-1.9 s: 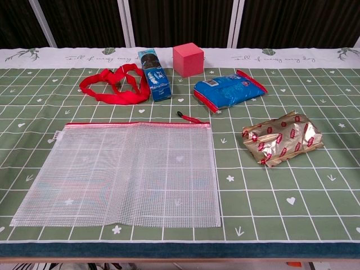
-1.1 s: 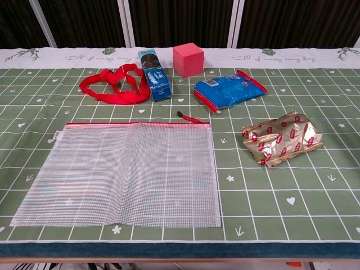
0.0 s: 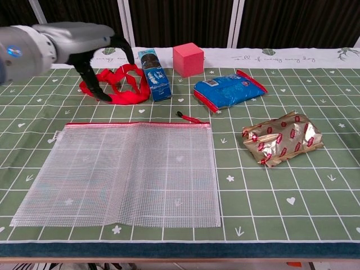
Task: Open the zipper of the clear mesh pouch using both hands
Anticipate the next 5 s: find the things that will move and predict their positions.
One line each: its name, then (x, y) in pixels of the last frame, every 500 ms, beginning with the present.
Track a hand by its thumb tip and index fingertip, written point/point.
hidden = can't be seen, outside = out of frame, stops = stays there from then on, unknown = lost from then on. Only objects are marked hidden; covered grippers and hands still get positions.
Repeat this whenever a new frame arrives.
clear mesh zipper pouch: (128, 171) (128, 171) (128, 171) (128, 171) (128, 171) (128, 171) (128, 171) (129, 170) (140, 158) (158, 141) (169, 130)
left robot hand: (110, 100)/(133, 62) (150, 110)/(162, 90) (171, 119)/(179, 105) (180, 119)/(188, 109) (179, 120)/(185, 112) (177, 120)/(182, 115) (177, 119)/(181, 115) (187, 102)/(192, 98) (202, 63)/(208, 58) (214, 30)/(220, 24) (219, 13)/(225, 8)
right robot hand: outside outside outside outside outside outside outside outside outside (318, 65)/(317, 43) (269, 57)/(270, 43)

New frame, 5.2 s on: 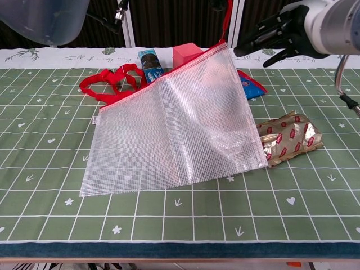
clear mesh zipper pouch: (172, 128) (173, 127) (173, 127) (172, 126) (172, 125) (173, 124) (173, 122) (177, 116) (186, 110) (198, 101) (205, 88)
left robot hand: (219, 8)/(226, 3) (214, 7)/(222, 2) (211, 7)/(219, 2) (210, 6)/(217, 1) (211, 3)/(218, 0) (213, 3)/(220, 0) (211, 3)/(219, 0) (194, 8)/(201, 2) (178, 13)/(185, 7) (172, 19)/(179, 13) (163, 14)/(171, 8)
right robot hand: (236, 52)/(239, 43) (226, 51)/(230, 44) (224, 52)/(228, 45) (221, 48)/(224, 43) (219, 48)/(222, 43) (218, 43)/(222, 39) (216, 38)/(220, 34) (218, 26)/(221, 22) (222, 17)/(226, 13) (225, 3)/(229, 2) (233, 0)/(238, 0)

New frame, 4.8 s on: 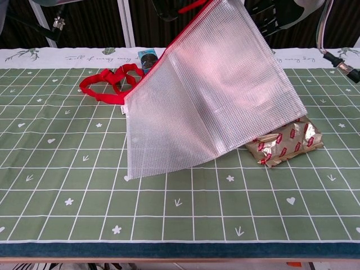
clear mesh zipper pouch: (205, 96) (205, 77) (191, 48) (191, 42) (193, 37) (192, 37) (196, 34) (197, 46) (198, 81) (196, 86) (196, 86)
left robot hand: (170, 19)/(177, 12) (154, 7)/(161, 2) outside outside outside outside outside outside outside (33, 20)/(22, 3) outside
right robot hand: (228, 0)/(232, 0) (242, 0)/(246, 0) (264, 0)/(269, 0) (276, 0)/(280, 0) (280, 0)/(284, 0) (280, 0)/(284, 0) (284, 0)/(289, 0) (285, 0)/(287, 0) (292, 6)/(290, 1) (314, 30)/(335, 6) outside

